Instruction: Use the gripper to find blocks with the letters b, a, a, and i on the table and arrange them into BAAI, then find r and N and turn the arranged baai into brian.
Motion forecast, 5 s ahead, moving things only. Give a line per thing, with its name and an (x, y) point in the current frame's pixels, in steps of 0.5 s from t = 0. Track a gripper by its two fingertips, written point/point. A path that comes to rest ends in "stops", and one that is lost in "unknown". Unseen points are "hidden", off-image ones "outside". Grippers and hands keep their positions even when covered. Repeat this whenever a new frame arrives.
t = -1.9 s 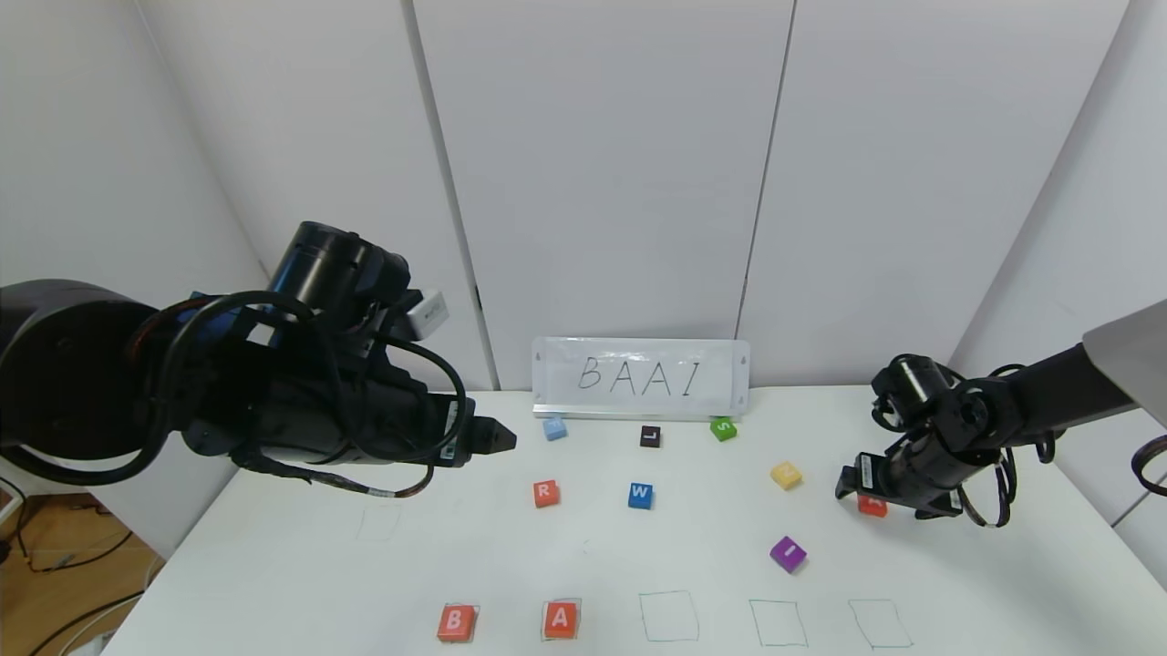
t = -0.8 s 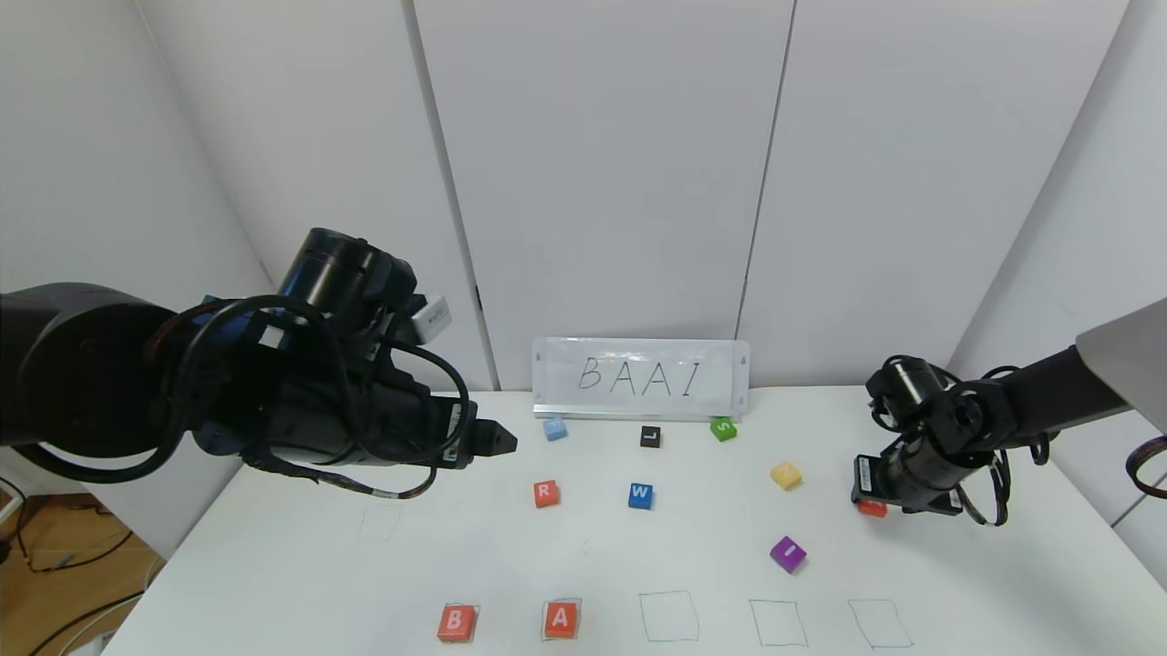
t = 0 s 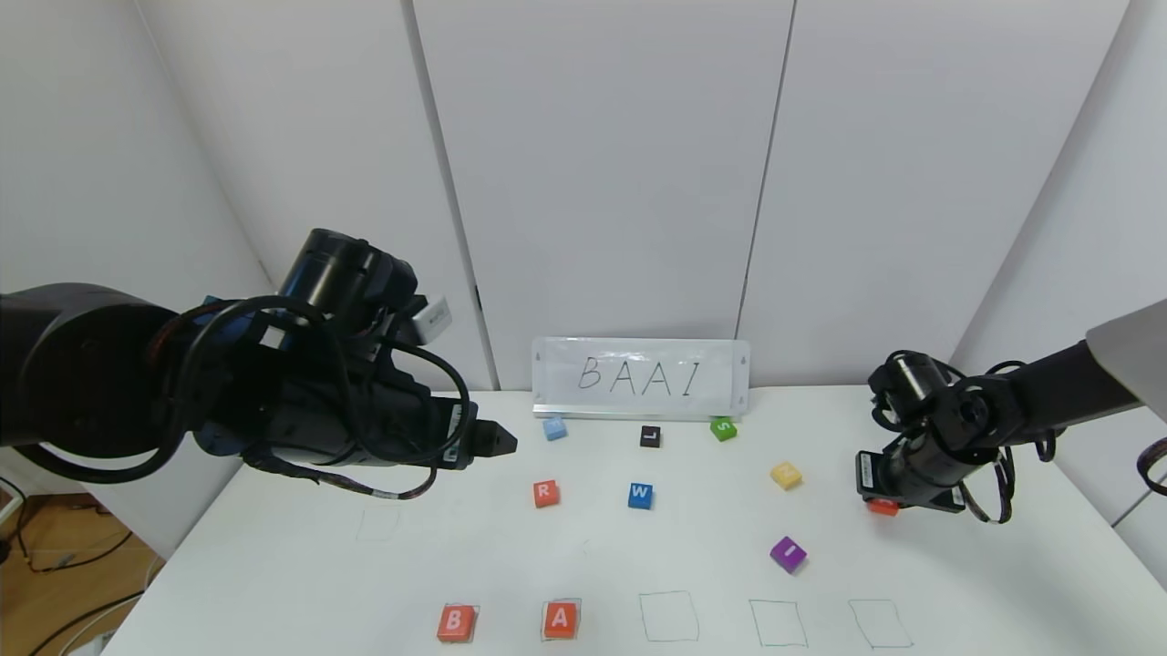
red letter A block: (882, 503) (852, 486) (804, 497) hidden hidden hidden hidden hidden hidden hidden hidden
robot's left gripper: (417, 439)/(509, 447) (418, 441)/(510, 449) (418, 440)/(510, 448) (414, 436)/(507, 443) (388, 417)/(482, 421) stops
robot's right gripper: (875, 506)/(899, 512) (842, 488)/(867, 492) (781, 504)/(808, 506) (712, 527)/(738, 528) (688, 557)/(714, 556) (658, 608)/(685, 605) (658, 631)/(684, 627) stops

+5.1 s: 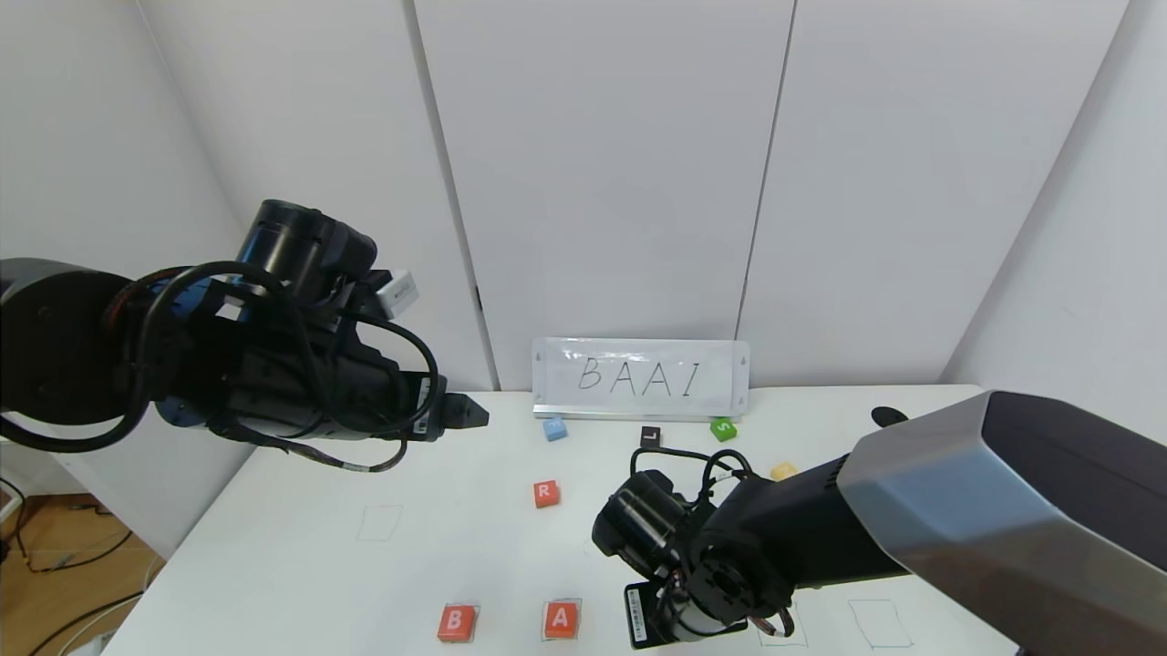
robot's right gripper: (658, 635)/(683, 631) (641, 637)/(700, 628) (637, 629)/(712, 620) (645, 592)/(726, 589) (678, 539)/(763, 549) (726, 505)/(815, 538) (753, 524)/(844, 571) (769, 540)/(860, 592) (768, 545)/(857, 598) (754, 538)/(834, 590) (758, 534)/(837, 586)

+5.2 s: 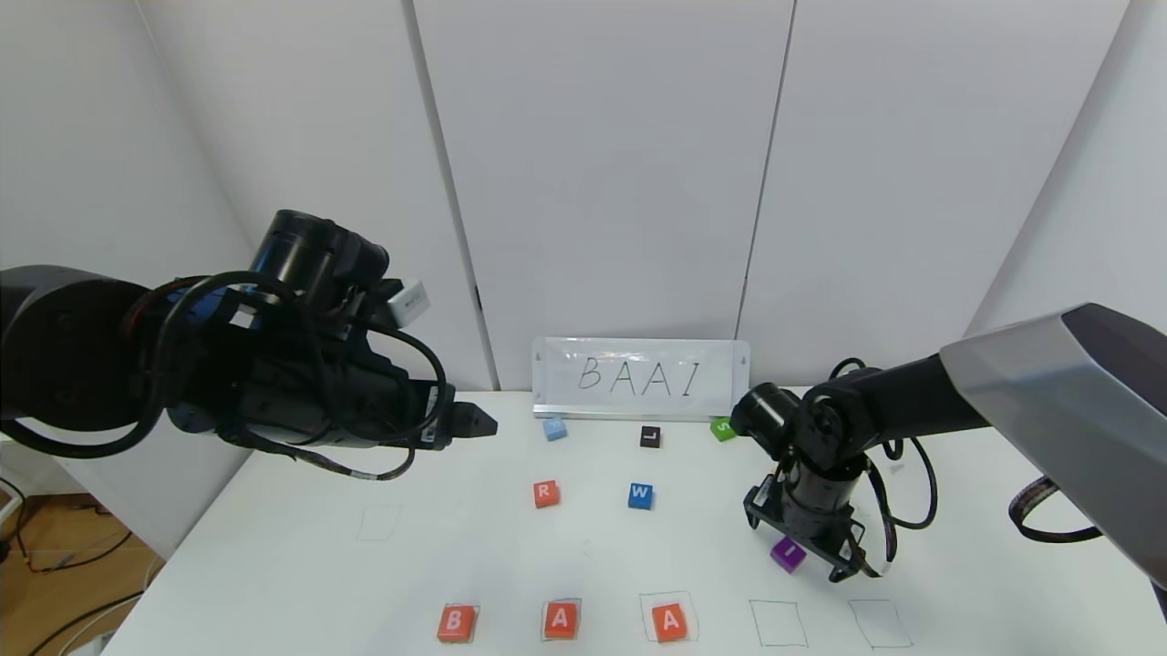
purple letter I block: (788, 554) (788, 554) (788, 554) (788, 554) (788, 554) (790, 555) (793, 557) (793, 555) (793, 552) (786, 567) (783, 585)
robot's right gripper: (759, 534)/(837, 586) (758, 534)/(836, 586) (757, 534)/(834, 587) (757, 533)/(833, 587) (759, 536)/(836, 591) (770, 544)/(828, 586) (789, 556)/(811, 572) (788, 553)/(811, 569) (788, 550)/(813, 564) (784, 570)/(811, 578) (766, 584)/(791, 586)

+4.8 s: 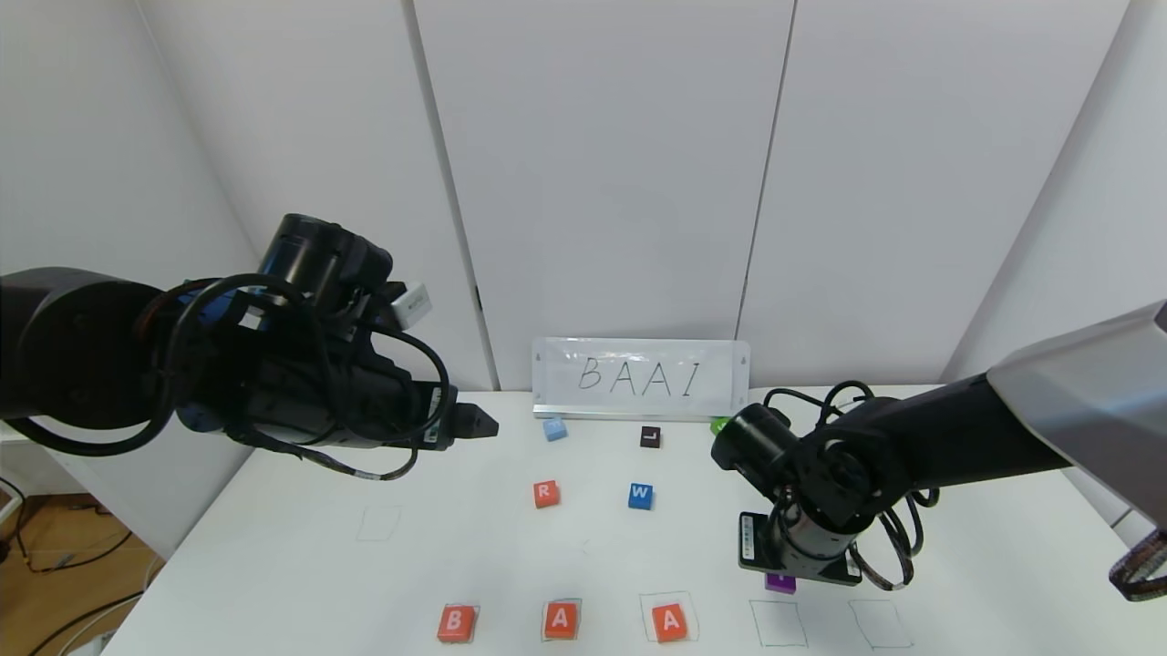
purple letter I block: (780, 576) (786, 599) (784, 616) (779, 620) (782, 623) stops
robot's right gripper: (770, 577)/(797, 582) (775, 604)/(802, 604) (773, 622)/(799, 620) (763, 626)/(789, 624) (770, 632)/(796, 630) (772, 633)/(798, 631) (765, 634)/(807, 631) (750, 634)/(821, 629) (745, 632)/(826, 627) (743, 631)/(828, 625) (744, 622)/(831, 616)

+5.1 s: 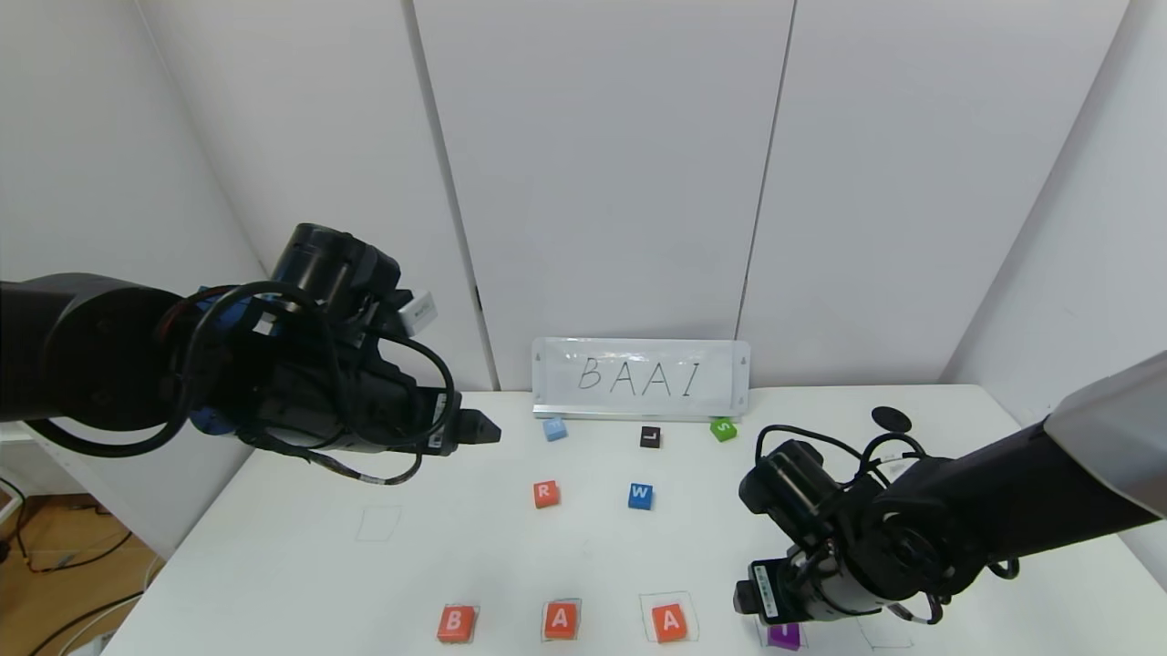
robot's left gripper: (404, 432)/(493, 437) (390, 434)/(483, 439) (340, 466)/(447, 480) (180, 553)/(307, 588) outside outside stops
robot's right gripper: (746, 616)/(833, 609) (775, 587)/(863, 572) (837, 573)/(934, 554) (953, 622)/(1064, 590) outside outside stops

